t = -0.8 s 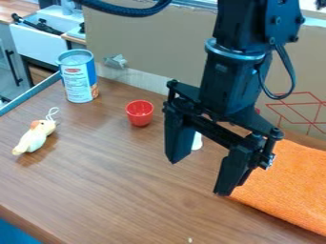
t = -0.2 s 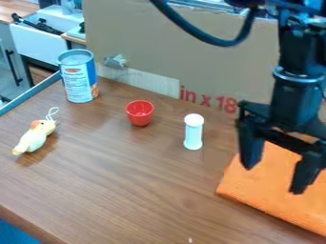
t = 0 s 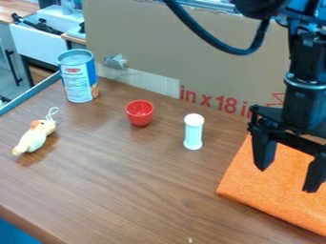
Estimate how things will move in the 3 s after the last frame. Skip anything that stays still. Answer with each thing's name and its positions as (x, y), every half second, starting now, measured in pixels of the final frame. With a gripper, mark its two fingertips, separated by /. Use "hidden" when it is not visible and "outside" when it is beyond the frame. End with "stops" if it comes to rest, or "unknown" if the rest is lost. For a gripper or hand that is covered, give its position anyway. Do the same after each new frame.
orange cloth: (288, 179) (288, 179) (288, 179) (283, 184) (266, 208) (244, 239) (240, 242)
black robot gripper: (262, 169)/(309, 191) (273, 170)/(316, 189) (268, 171)/(308, 187) (261, 176)/(300, 191) (243, 202)/(283, 219) (218, 239)/(260, 242) (216, 221)/(262, 242)

